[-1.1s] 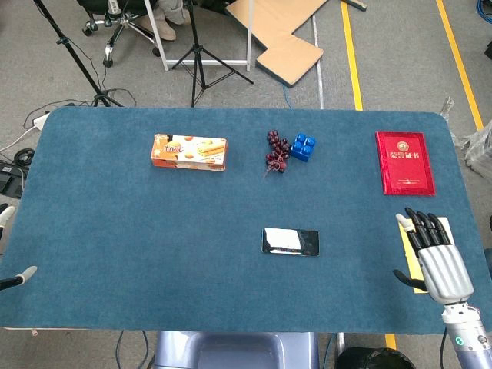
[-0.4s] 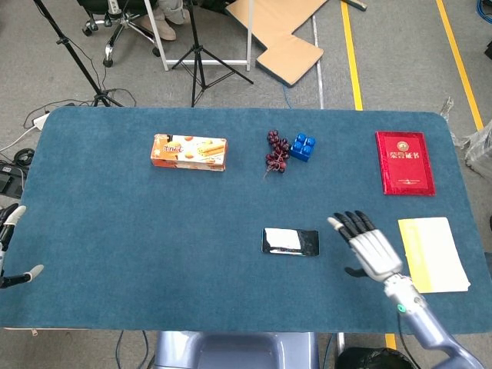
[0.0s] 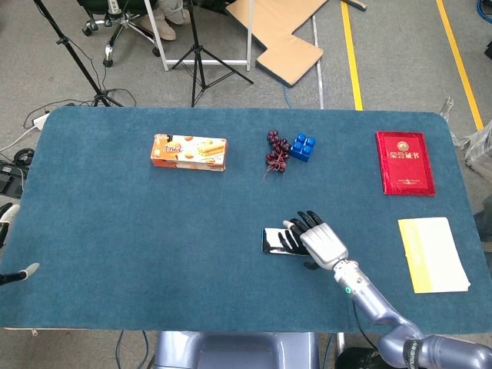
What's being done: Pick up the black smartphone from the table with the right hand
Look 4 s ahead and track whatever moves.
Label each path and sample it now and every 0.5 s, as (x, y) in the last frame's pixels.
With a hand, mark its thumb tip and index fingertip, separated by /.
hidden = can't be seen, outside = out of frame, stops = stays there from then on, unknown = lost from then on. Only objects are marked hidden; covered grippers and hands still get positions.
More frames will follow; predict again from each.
black smartphone: (291, 241) (291, 241) (291, 241) (291, 241) (291, 243) (286, 231) (289, 217) (287, 208) (287, 208)
right robot hand: (304, 264)/(284, 222) (293, 260)/(273, 223) (292, 257)/(273, 224) (291, 255)/(274, 228) (292, 254)/(274, 231) (292, 243)/(279, 226) (298, 223)/(288, 204) (286, 198)/(279, 183) (282, 191)/(273, 175)

